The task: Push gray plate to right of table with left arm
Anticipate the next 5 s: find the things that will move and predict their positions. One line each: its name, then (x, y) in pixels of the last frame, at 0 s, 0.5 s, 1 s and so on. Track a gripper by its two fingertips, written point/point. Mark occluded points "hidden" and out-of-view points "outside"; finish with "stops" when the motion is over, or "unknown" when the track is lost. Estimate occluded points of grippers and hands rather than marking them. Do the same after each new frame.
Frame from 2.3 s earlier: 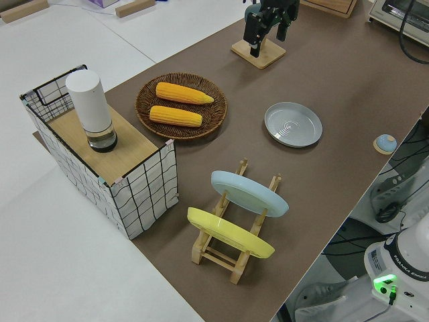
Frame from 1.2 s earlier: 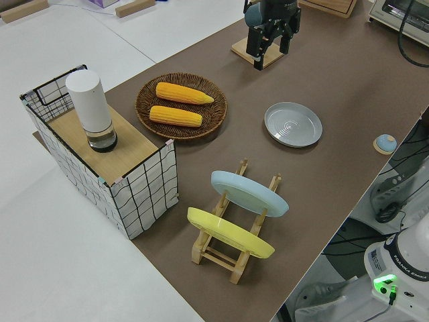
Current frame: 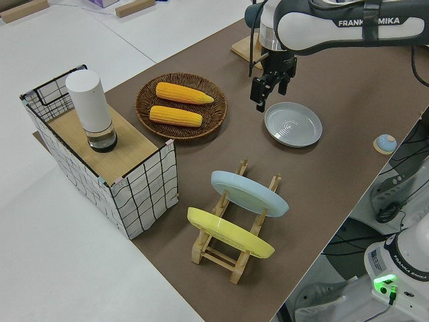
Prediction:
gray plate: (293, 125) (293, 125) (293, 125) (293, 125) (293, 125) (293, 125) (293, 125) (294, 124) (299, 122) (308, 115) (317, 109)
black robot gripper: (261, 111)/(282, 93) (265, 125)/(285, 107) (269, 137)/(288, 119) (272, 142)/(290, 124) (274, 147)/(291, 129) (276, 149)/(292, 133) (278, 147)/(291, 134) (281, 144)/(288, 137) (287, 139)/(290, 136) (298, 133)/(301, 129) (310, 127)/(313, 123)

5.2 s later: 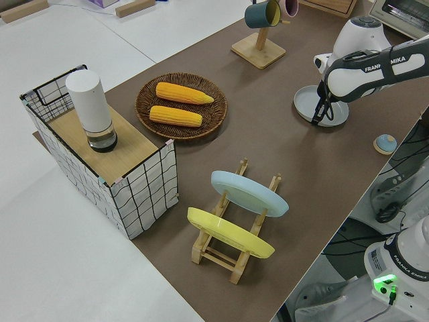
gray plate: (321, 106) (329, 98) (337, 90) (344, 83) (351, 76) (356, 71) (361, 67) (366, 63) stops
black robot gripper: (314, 124)/(317, 121) (324, 116)/(327, 113) (334, 108)/(337, 105) (342, 101)/(345, 98) (350, 94)/(353, 91) (356, 89)/(358, 86) (361, 84)/(364, 81) (367, 79)/(369, 77) (368, 79)/(370, 72) (368, 78)/(369, 67) (367, 76)/(365, 61)

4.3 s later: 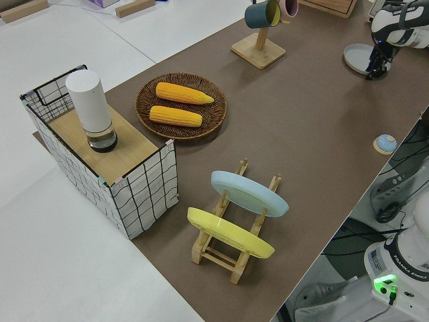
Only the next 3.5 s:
black robot gripper: (368, 79)/(370, 69) (367, 77)/(366, 63) (365, 73)/(362, 56) (351, 56)/(353, 40) (338, 40)/(343, 23) (316, 40)/(327, 23) (291, 45)/(308, 29) (267, 50)/(291, 34)

